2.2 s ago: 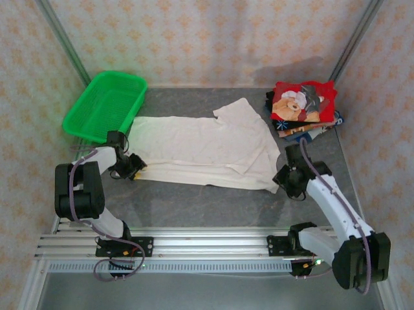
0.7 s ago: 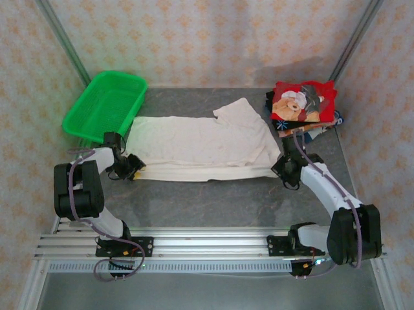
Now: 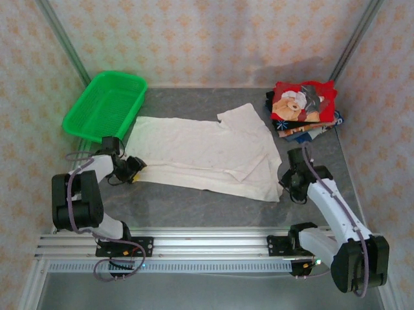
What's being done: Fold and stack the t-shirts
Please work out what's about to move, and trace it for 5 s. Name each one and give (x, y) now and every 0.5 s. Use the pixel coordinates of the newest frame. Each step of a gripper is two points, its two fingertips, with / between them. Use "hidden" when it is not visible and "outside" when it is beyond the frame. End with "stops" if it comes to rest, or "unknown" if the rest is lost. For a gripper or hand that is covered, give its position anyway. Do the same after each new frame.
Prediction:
robot's left gripper: (138, 176)/(144, 169) (131, 166)/(144, 153) (132, 166)/(146, 153) (131, 169)/(145, 156) (130, 169)/(145, 156) (130, 171)/(145, 159) (131, 176)/(146, 164) (130, 182)/(145, 170) (127, 185)/(143, 172) (128, 179)/(142, 168) (141, 175)/(142, 174)
robot's right gripper: (286, 184)/(294, 191) (239, 172)/(248, 179) (235, 174)/(241, 179) (237, 177)/(243, 183) (240, 178)/(241, 179) (241, 167)/(241, 167) (235, 152)/(235, 152) (228, 150)/(229, 151) (225, 123)/(238, 131) (265, 149)/(275, 161) (262, 162)/(269, 170)

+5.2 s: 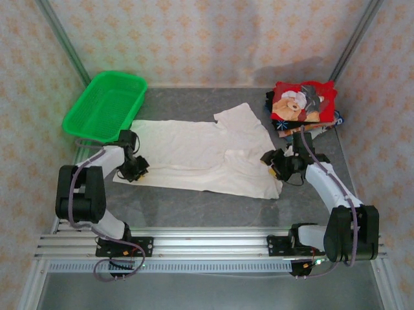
white t-shirt: (206, 154) (206, 154) (206, 154) (206, 154) (207, 154) (208, 162) (209, 167) (211, 171) (213, 174) stops
robot's left gripper: (142, 175)/(144, 174) (143, 160)/(145, 158) (132, 144)/(144, 135) (132, 147)/(143, 140) (139, 170)/(145, 165) (137, 181)/(143, 176) (141, 192)/(147, 186) (144, 196)/(152, 189) (136, 160)/(152, 147) (135, 143)/(150, 134) (131, 150)/(144, 143)
robot's right gripper: (262, 161)/(269, 170) (262, 160)/(268, 169) (262, 160)/(272, 171) (252, 163)/(261, 173) (260, 178)/(266, 184) (266, 186)/(273, 192) (274, 190)/(282, 197) (282, 193)/(290, 200) (273, 145)/(286, 157) (240, 107)/(252, 112) (239, 109)/(251, 115)

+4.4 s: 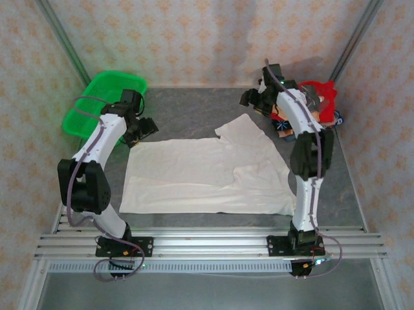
robot's left gripper: (137, 142)/(153, 132) (130, 149)/(143, 142) (127, 146)/(138, 140) (129, 145)/(138, 139) (130, 138)/(142, 130) (137, 147)/(147, 141) (133, 151)/(143, 145) (134, 148)/(142, 144) (139, 145)/(141, 144) (140, 144)/(140, 144) (136, 148)/(145, 143)
robot's right gripper: (243, 104)/(255, 110) (239, 109)/(251, 115) (239, 110)/(251, 115) (244, 106)/(255, 112) (244, 106)/(255, 112) (243, 107)/(254, 113) (243, 111)/(254, 117) (242, 111)/(253, 117) (245, 114)/(255, 120) (244, 112)/(254, 117) (244, 112)/(252, 116)

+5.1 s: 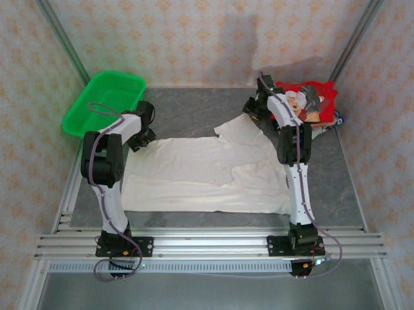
robot's left gripper: (137, 147)/(146, 141) (136, 141)/(147, 133) (135, 143)/(146, 135) (133, 140)/(146, 131) (133, 140)/(147, 129) (138, 141)/(153, 131) (141, 143)/(155, 136) (137, 141)/(149, 135) (143, 136)/(147, 134) (144, 138)/(144, 138) (144, 139)/(144, 139)
robot's right gripper: (245, 113)/(251, 116) (250, 116)/(250, 116) (250, 113)/(255, 116) (250, 118)/(254, 121) (257, 138)/(260, 140) (264, 139)/(269, 142) (257, 109)/(265, 114) (254, 107)/(262, 112) (255, 107)/(263, 112) (250, 114)/(259, 116) (253, 114)/(262, 115)

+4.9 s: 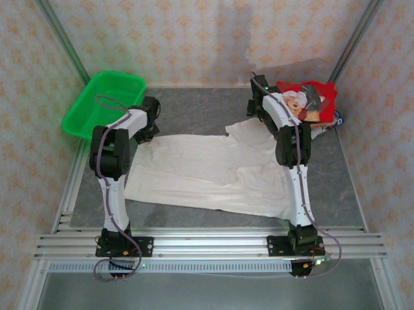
white t-shirt: (217, 170) (217, 170) (217, 169) (217, 169) (217, 169) (217, 167) (216, 169) (212, 173) (210, 177) (211, 181) (212, 184)
robot's left gripper: (144, 139)/(144, 139) (144, 139)/(144, 139) (144, 139)/(144, 139) (144, 137)/(144, 137) (143, 136)/(143, 136) (141, 130)/(141, 130) (139, 132)/(139, 132) (136, 134)/(136, 134) (133, 141)/(133, 141) (130, 154)/(130, 154) (130, 166)/(130, 166)
robot's right gripper: (252, 115)/(260, 116) (254, 116)/(261, 117) (258, 115)/(259, 115) (261, 106)/(261, 106) (262, 108)/(262, 108) (267, 106)/(267, 106) (273, 115)/(273, 115) (279, 135)/(279, 135) (284, 151)/(284, 151) (287, 168)/(287, 168) (285, 179)/(285, 179)

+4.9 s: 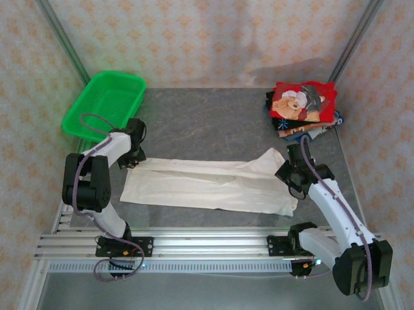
robot's left gripper: (130, 164)/(130, 164) (129, 169)/(129, 169) (126, 169)/(127, 169) (121, 153)/(136, 145) (168, 153)/(180, 148) (170, 169)/(181, 165) stops
robot's right gripper: (286, 176)/(286, 176) (283, 189)/(283, 189) (279, 195)/(279, 195) (270, 176)/(283, 185) (245, 169)/(255, 175) (239, 174)/(247, 177) (239, 177)/(239, 177) (239, 176)/(241, 176) (237, 175)/(245, 176) (235, 177)/(239, 178) (237, 179)/(237, 179)

